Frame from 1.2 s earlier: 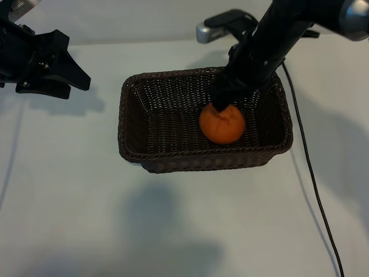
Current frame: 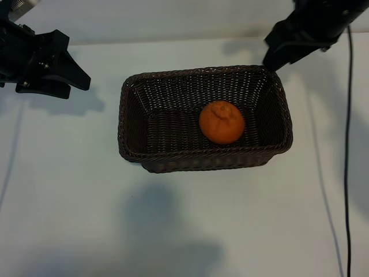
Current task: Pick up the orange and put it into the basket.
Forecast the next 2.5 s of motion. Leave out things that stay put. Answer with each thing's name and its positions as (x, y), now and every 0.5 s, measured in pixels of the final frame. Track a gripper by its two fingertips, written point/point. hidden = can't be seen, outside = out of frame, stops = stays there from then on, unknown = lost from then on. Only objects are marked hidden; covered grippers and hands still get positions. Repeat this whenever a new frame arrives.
robot's right gripper: (270, 67)/(288, 59) (309, 48)/(328, 42) (309, 49)/(326, 39) (307, 51)/(323, 41) stops

